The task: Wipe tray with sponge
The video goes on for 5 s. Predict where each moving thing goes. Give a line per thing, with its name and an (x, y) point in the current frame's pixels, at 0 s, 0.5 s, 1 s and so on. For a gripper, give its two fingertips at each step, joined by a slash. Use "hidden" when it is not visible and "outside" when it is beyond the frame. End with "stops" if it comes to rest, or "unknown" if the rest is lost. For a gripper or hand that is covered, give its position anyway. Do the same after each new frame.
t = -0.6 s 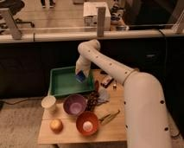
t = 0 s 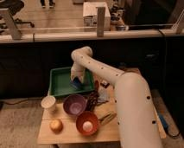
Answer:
blue sponge: (76, 83) (74, 83) (73, 83) (75, 83) (80, 83) (76, 83) (75, 85) (81, 85) (79, 83) (73, 82) (78, 84)
robot's right gripper: (77, 81)/(76, 81) (77, 82)/(76, 82) (73, 80)/(72, 80) (75, 82)/(74, 82) (81, 80)/(80, 80) (72, 81)/(71, 81) (74, 83)/(73, 83) (84, 83)/(83, 83) (78, 80)/(77, 80) (71, 82)/(70, 82) (79, 83)/(78, 83)

